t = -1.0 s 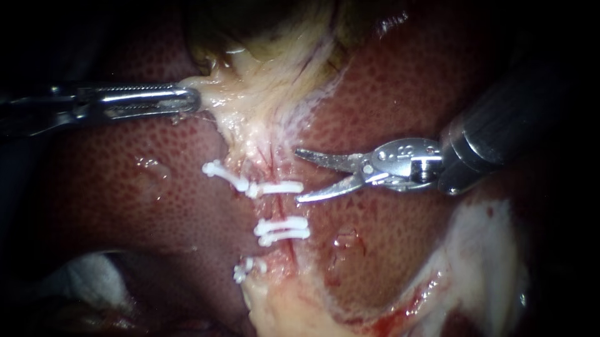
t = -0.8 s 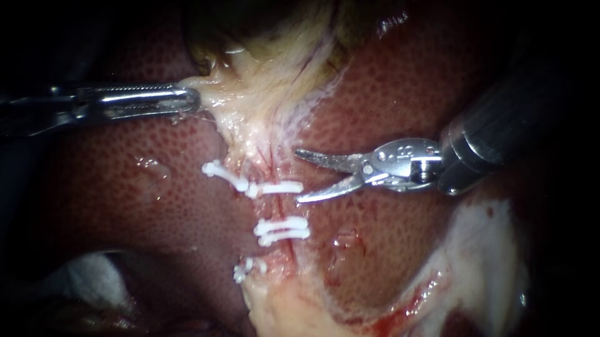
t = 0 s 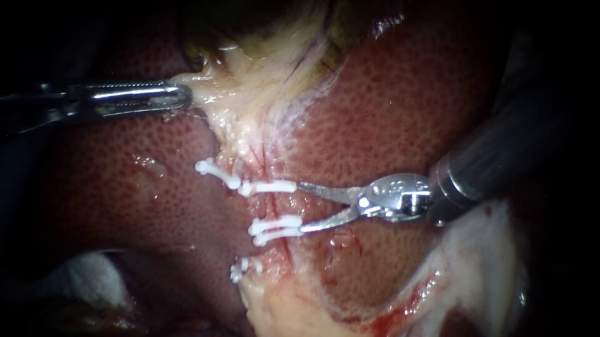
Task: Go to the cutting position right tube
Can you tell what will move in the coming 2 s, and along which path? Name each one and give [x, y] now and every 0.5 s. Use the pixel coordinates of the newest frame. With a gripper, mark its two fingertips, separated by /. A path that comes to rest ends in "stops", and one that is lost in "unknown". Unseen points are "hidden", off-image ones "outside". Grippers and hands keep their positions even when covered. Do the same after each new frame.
right gripper: [296, 184]/[301, 229] [291, 193]/[287, 237] [276, 194]/[270, 233] [267, 206]/[259, 244] [248, 211]/[245, 249]

